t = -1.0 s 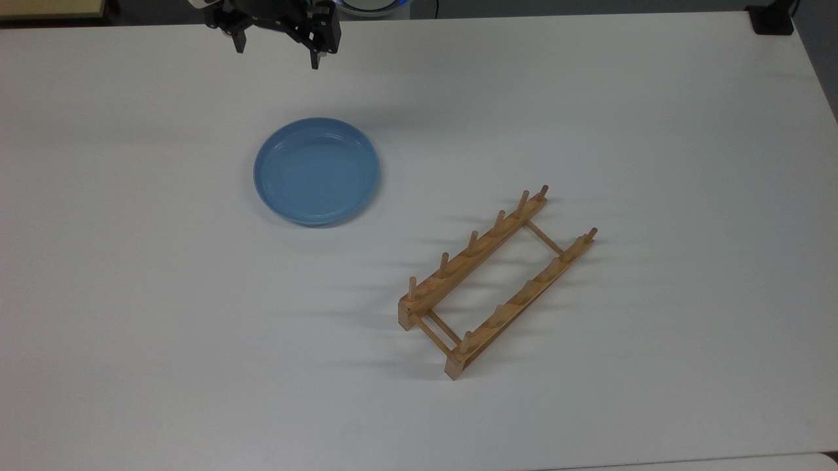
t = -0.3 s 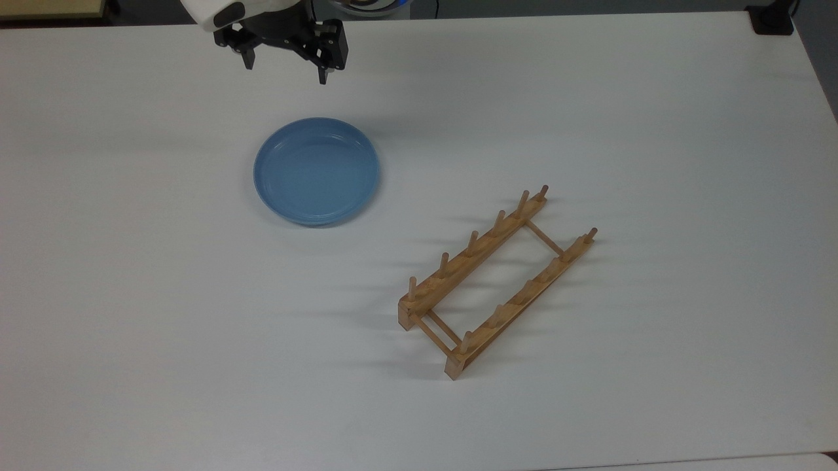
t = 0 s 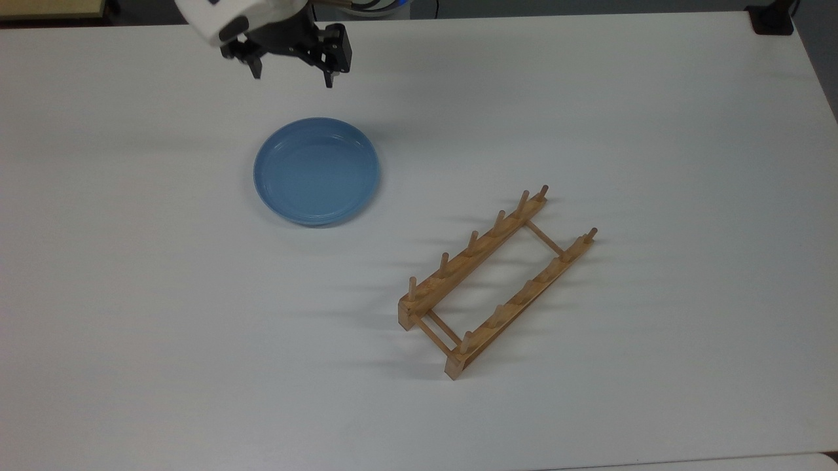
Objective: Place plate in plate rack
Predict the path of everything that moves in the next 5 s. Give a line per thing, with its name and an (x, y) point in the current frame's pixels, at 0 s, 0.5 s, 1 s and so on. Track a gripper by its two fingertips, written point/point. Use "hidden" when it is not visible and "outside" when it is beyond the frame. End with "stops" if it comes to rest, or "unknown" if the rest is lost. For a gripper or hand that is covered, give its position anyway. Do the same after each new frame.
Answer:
blue plate: (316, 171) (316, 171) (316, 171) (321, 177) (317, 185) (297, 186) (323, 202) (433, 240) (483, 262) (487, 267) (473, 268)
wooden plate rack: (495, 281) (495, 281) (495, 281) (495, 281) (495, 281) (495, 281) (495, 281) (495, 281) (495, 281) (491, 280) (474, 276)
gripper: (262, 74)/(327, 82) (251, 145)/(302, 147) (250, 173)/(288, 171) (263, 183)/(271, 183) (260, 185)/(266, 184) (213, 164)/(217, 164) (231, 171)/(237, 172) (360, 182)/(365, 183) (420, 219)/(424, 220) (432, 229)/(436, 230) (422, 233)/(428, 235)

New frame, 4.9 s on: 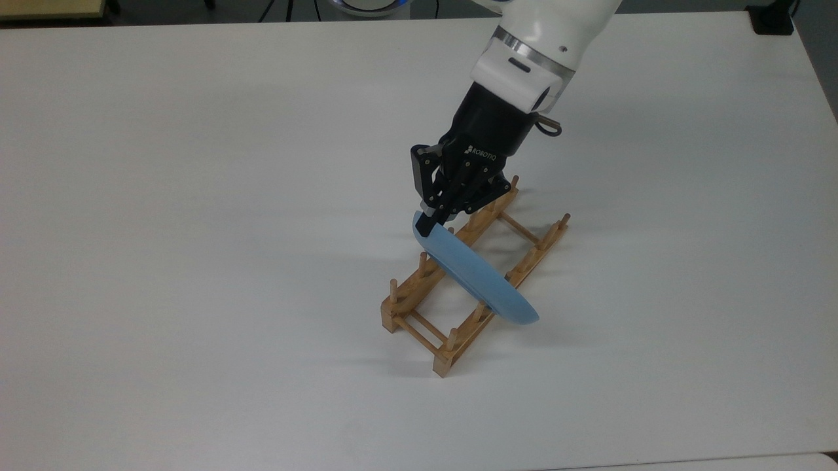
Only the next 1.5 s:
gripper: (424, 233)/(428, 234) (405, 224)/(448, 237) (425, 169)/(492, 184) (357, 69)/(425, 84)

